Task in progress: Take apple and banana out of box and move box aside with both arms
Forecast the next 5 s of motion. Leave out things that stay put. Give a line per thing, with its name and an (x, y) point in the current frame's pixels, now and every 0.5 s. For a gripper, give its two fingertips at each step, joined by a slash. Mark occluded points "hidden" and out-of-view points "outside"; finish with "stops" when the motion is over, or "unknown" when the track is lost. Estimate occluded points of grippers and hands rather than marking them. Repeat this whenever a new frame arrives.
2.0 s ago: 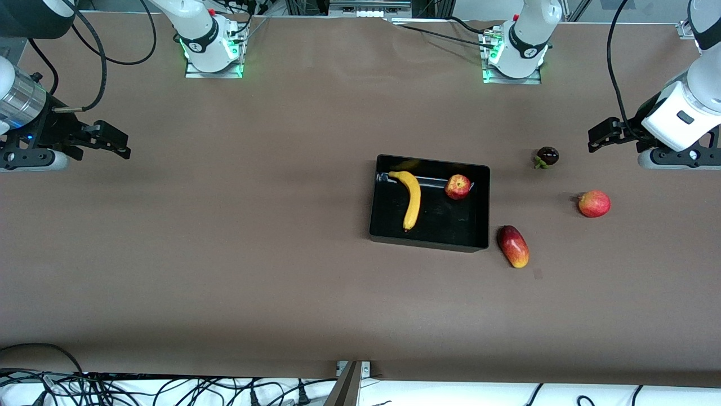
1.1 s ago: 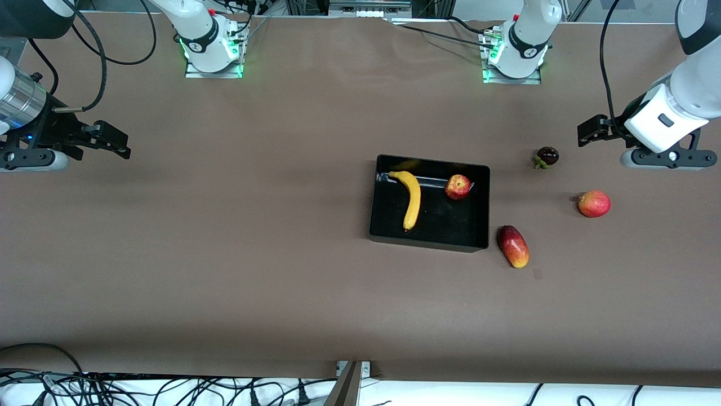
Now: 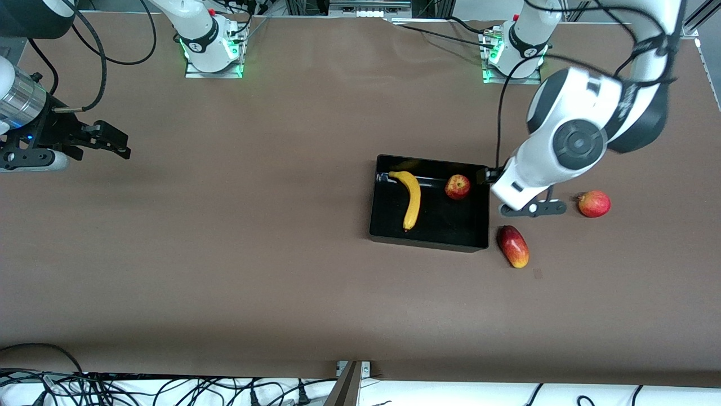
red-yellow apple: (457, 187) (457, 187) hidden hidden hidden hidden hidden (526, 184) (523, 186) stops
robot's left gripper: (487, 179)/(524, 177) (462, 192)/(495, 190) (448, 194)/(479, 194) (439, 190)/(468, 190) (444, 193)/(465, 193) (466, 189)/(490, 189) (521, 183)/(544, 187) (515, 191)/(535, 195) (506, 192)/(534, 199) (513, 196)/(547, 205) (438, 187)/(472, 196)

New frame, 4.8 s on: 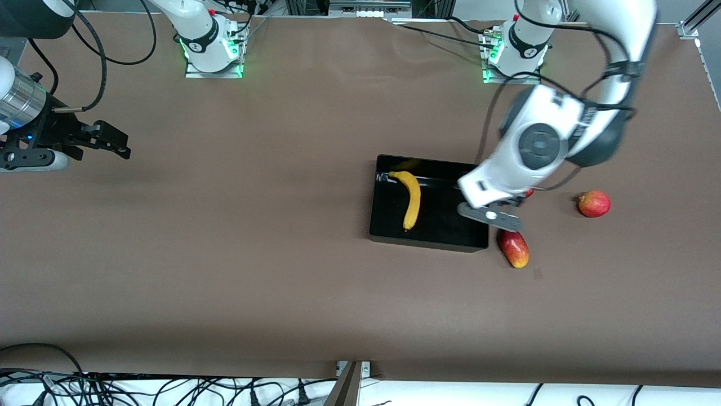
yellow banana: (410, 198) (410, 198) (410, 198) (411, 198) (423, 195) (480, 193) (553, 206) (564, 218) (555, 222) stops
robot's left gripper: (462, 191)/(497, 202) (412, 194)/(442, 202) (399, 199)/(427, 206) (405, 203)/(418, 207) (421, 201)/(432, 204) (468, 194)/(481, 196) (562, 212)/(574, 214) (555, 229)/(566, 231) (554, 232)/(582, 238) (597, 202)/(641, 211) (607, 164)/(654, 172)

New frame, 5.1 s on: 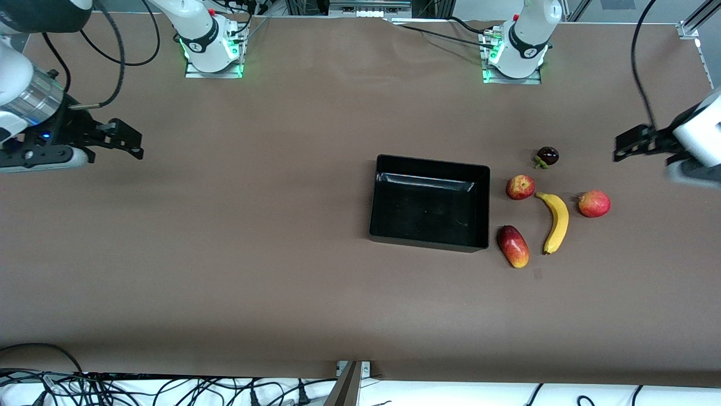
black box: (430, 203) (430, 203) (430, 203) (430, 203) (430, 203) (429, 205) (419, 214) (380, 222) (315, 217) (250, 213) (205, 209)
robot's left gripper: (615, 159)/(663, 166) (617, 135)/(668, 139) (607, 138)/(655, 142) stops
robot's right gripper: (95, 158)/(139, 155) (140, 149)/(183, 139) (218, 160)/(256, 147) (311, 177)/(344, 174) (361, 178)/(391, 180) (370, 181)/(385, 182) (369, 191)/(371, 191) (314, 207)/(316, 207) (226, 207)/(228, 206) (171, 206)/(173, 206) (149, 199)/(150, 198)

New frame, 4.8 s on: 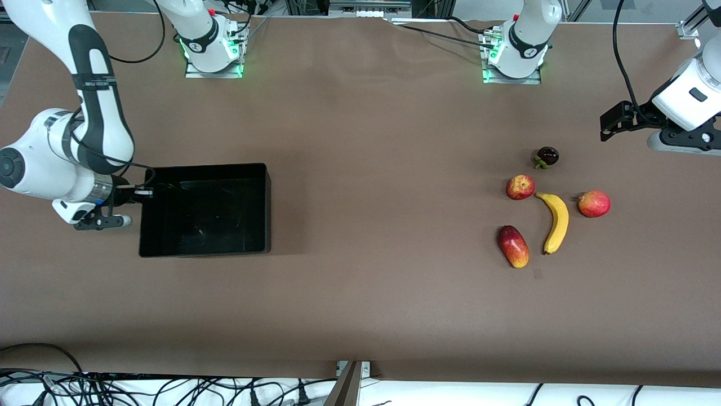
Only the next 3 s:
robot's right gripper: (153, 200)/(154, 200) (149, 195)/(150, 195) (147, 195)/(153, 195) (123, 209)/(152, 204) (114, 196)/(151, 189) (107, 173)/(148, 164) (101, 138)/(145, 129)

